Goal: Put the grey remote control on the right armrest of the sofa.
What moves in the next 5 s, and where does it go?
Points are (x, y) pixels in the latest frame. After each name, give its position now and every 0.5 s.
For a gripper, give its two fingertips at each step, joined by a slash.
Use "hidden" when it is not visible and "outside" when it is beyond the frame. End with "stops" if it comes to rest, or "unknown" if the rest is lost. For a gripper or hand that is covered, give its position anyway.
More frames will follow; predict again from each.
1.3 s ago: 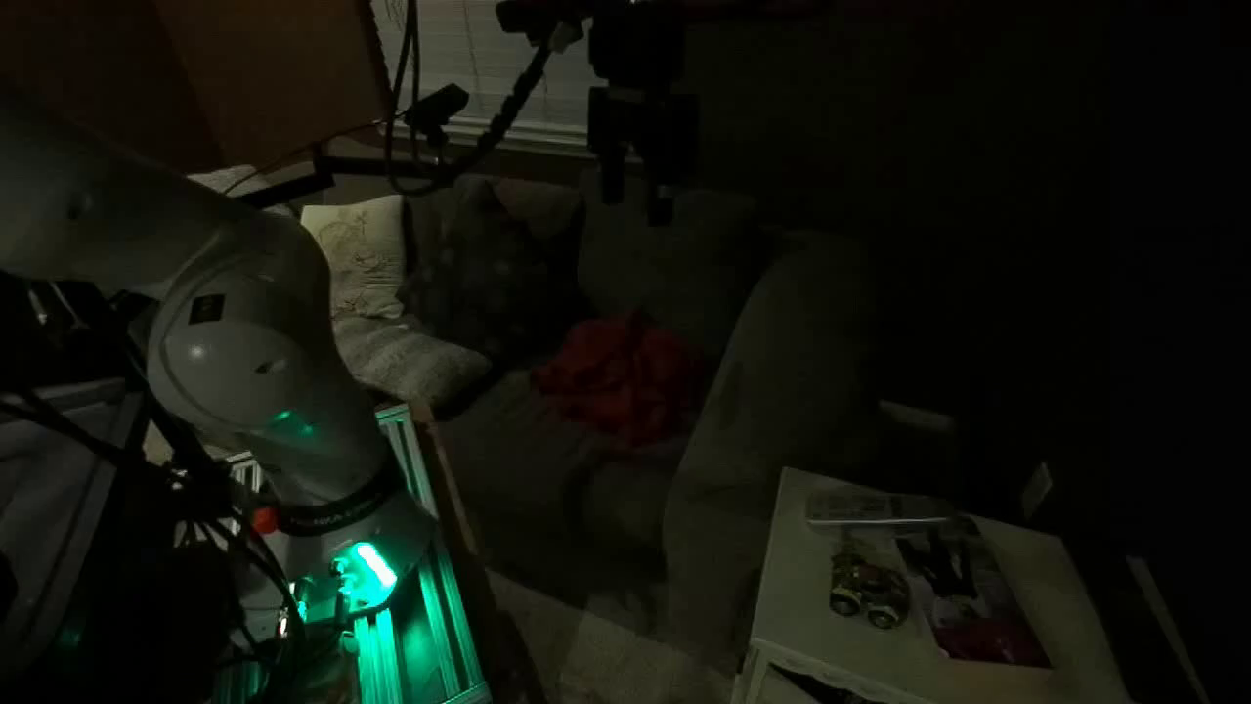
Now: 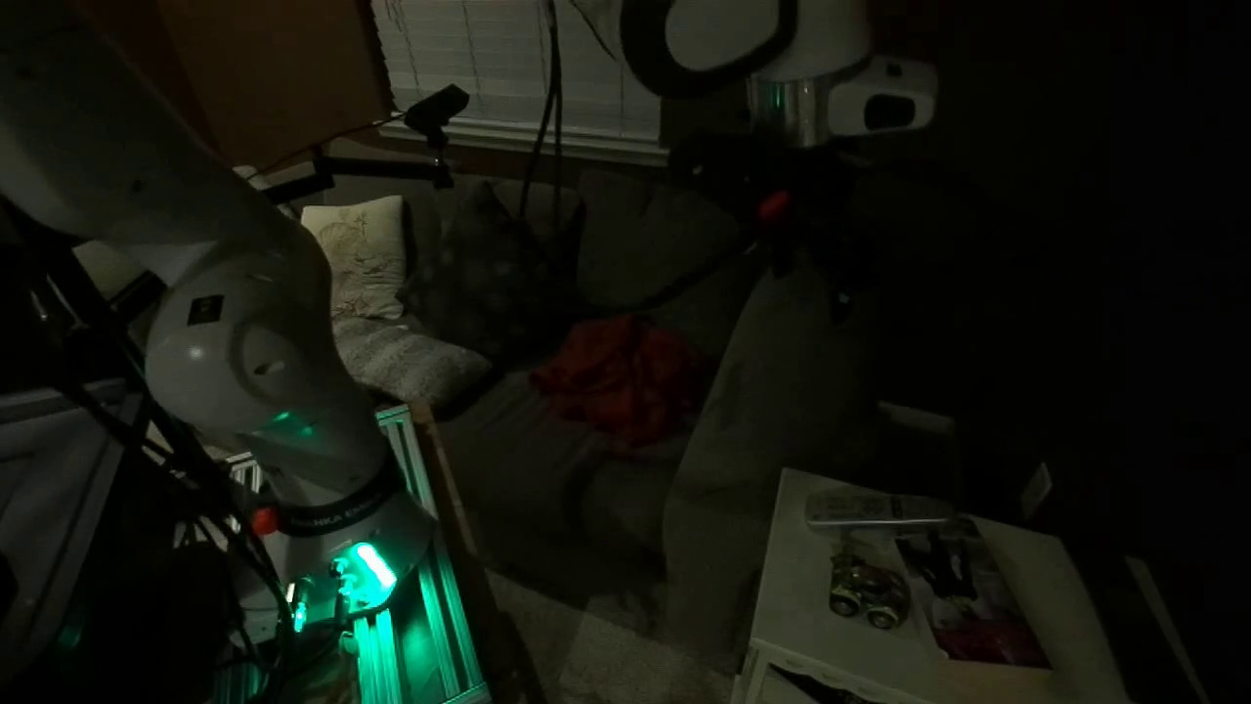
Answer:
grey remote control: (882, 510) (882, 510) (882, 510) (882, 510) (882, 510) (882, 510) (868, 494) (834, 452) (800, 410) (770, 373) (745, 341)
gripper: (841, 315)/(788, 276) (828, 412)/(797, 365) (848, 420)/(830, 368) (877, 490)/(869, 436) (885, 528)/(874, 473) (877, 547)/(862, 493) (872, 543)/(856, 493) (870, 531)/(863, 502) (841, 470)/(832, 443) (740, 359)/(733, 337) (736, 351)/(730, 329)

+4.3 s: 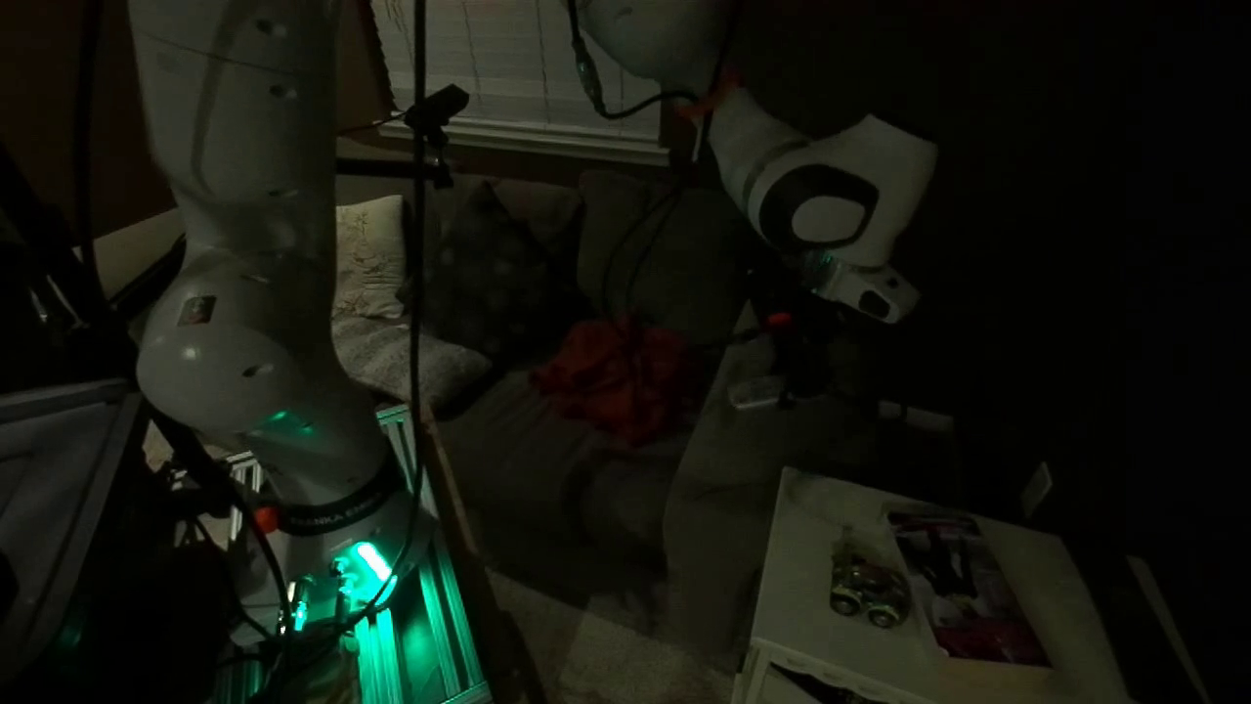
grey remote control: (782, 387) (757, 356) (737, 325) (755, 302) (785, 307) (794, 304) (804, 323) (813, 342) (820, 358) stops
gripper: (783, 405)/(774, 381) (736, 347)/(728, 325) (737, 337)/(737, 318) (744, 305)/(752, 293) (774, 314)/(784, 303) (785, 312)/(791, 298) (790, 340)/(794, 326) (817, 357)/(822, 342) (812, 368)/(816, 354) stops

